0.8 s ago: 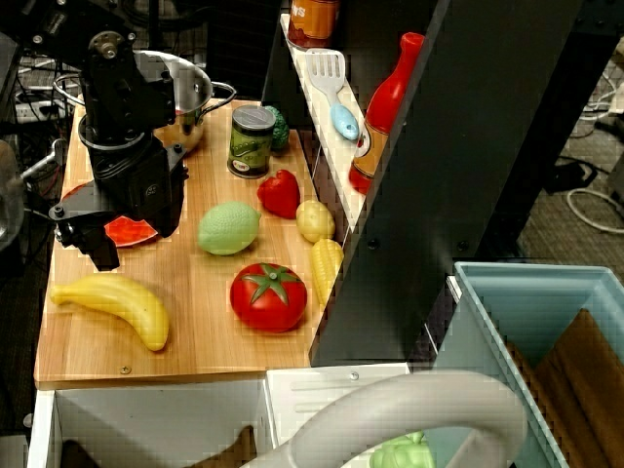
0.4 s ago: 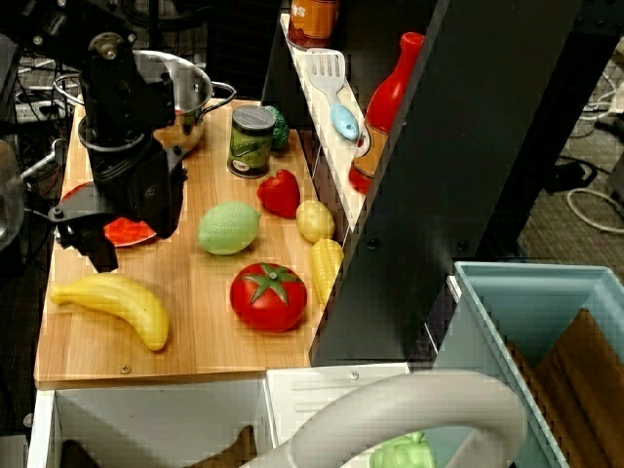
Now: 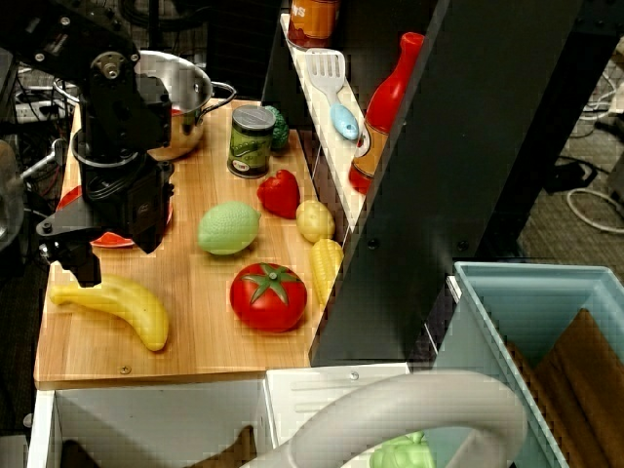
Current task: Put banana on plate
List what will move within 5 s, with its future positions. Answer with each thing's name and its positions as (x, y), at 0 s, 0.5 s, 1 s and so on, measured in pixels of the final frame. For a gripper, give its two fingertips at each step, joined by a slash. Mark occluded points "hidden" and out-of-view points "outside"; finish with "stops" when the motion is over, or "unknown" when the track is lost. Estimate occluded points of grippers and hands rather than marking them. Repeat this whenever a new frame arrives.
yellow banana: (120, 303) (130, 298) (140, 293) (144, 278) (124, 226) (121, 203) (128, 198) (133, 194) (128, 194) (124, 201) (123, 202)
black robot gripper: (90, 284)/(149, 250) (102, 291)/(151, 256) (113, 298)/(152, 262) (118, 293)/(150, 258) (97, 241)/(133, 209) (93, 217)/(132, 188) (101, 211)/(140, 184) (107, 205)/(145, 181) (100, 201)/(141, 179) (91, 207)/(140, 186) (90, 209)/(139, 187)

